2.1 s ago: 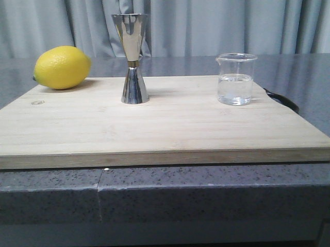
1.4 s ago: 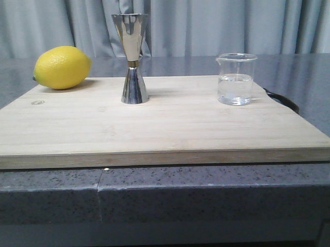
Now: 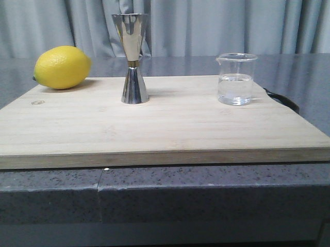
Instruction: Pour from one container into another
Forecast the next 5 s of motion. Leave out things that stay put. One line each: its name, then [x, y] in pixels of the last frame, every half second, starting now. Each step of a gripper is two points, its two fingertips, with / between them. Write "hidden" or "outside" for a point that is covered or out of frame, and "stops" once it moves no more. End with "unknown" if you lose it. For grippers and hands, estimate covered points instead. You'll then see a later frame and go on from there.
steel jigger: [133, 59] [133, 59] [133, 59] [133, 59] [133, 59] [133, 59] [133, 59] [133, 59] [133, 59] [133, 58] [134, 50]
robot's left gripper: outside outside outside outside outside outside [26, 19]/[38, 10] [79, 40]/[88, 36] [129, 52]/[139, 53] [146, 52]/[153, 53] [151, 45]/[155, 45]

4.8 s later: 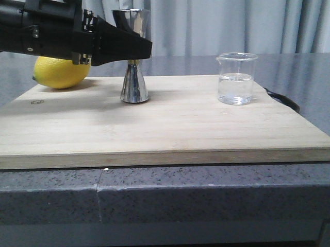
steel jigger: [133, 56] [137, 41] [138, 38] stops
small glass beaker: [236, 79] [236, 79] [236, 79] [236, 79] [236, 79] [236, 79] [236, 79] [237, 79] [237, 65] [232, 23] hidden
robot's left gripper: [149, 49]/[153, 50] [153, 33]/[157, 32] [154, 30]/[158, 28] stops
robot's right gripper: outside outside outside [271, 18]/[305, 20] [276, 26]/[316, 26] [251, 48]/[289, 48] [217, 82]/[251, 79] [210, 83]/[242, 77] [216, 80]/[239, 76] [218, 11]/[242, 8] outside

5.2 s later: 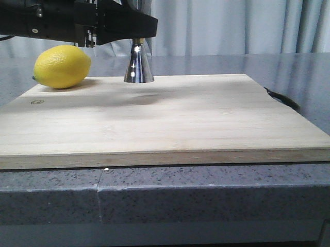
small glass beaker: hidden hidden hidden hidden hidden hidden hidden hidden hidden [256, 29] [234, 56]
robot's right gripper: outside outside outside outside outside outside outside outside outside [237, 27]/[263, 25] [216, 59]/[241, 57]

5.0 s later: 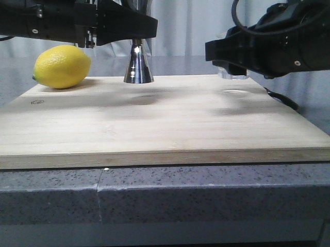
steel jigger: [137, 37] [137, 37] [137, 37] [137, 37] [137, 37] [137, 37] [136, 39] [133, 46] [130, 51] [129, 54] [129, 56]
small glass beaker: [235, 55] [231, 74] stops
robot's left gripper: [154, 30]/[158, 28] [154, 30]/[158, 28] [154, 30]/[158, 28] [154, 30]/[158, 28] [154, 30]/[158, 28] [154, 30]/[158, 28] [154, 30]/[158, 28] [152, 45]/[156, 46] [146, 46]/[149, 47] [145, 49]/[149, 50] [145, 51]/[148, 53]
robot's right gripper: [217, 57]/[241, 56] [212, 74]/[235, 71] [206, 85]/[242, 81] [247, 92]/[287, 88] outside outside stops

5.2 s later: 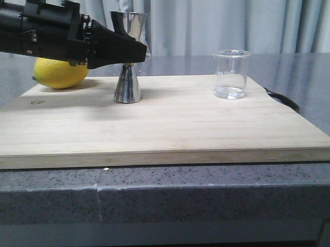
robot's left gripper: [146, 52]/[148, 53] [145, 52]/[149, 54] [132, 62]/[139, 66] [58, 5]/[65, 9] outside outside outside outside outside outside outside

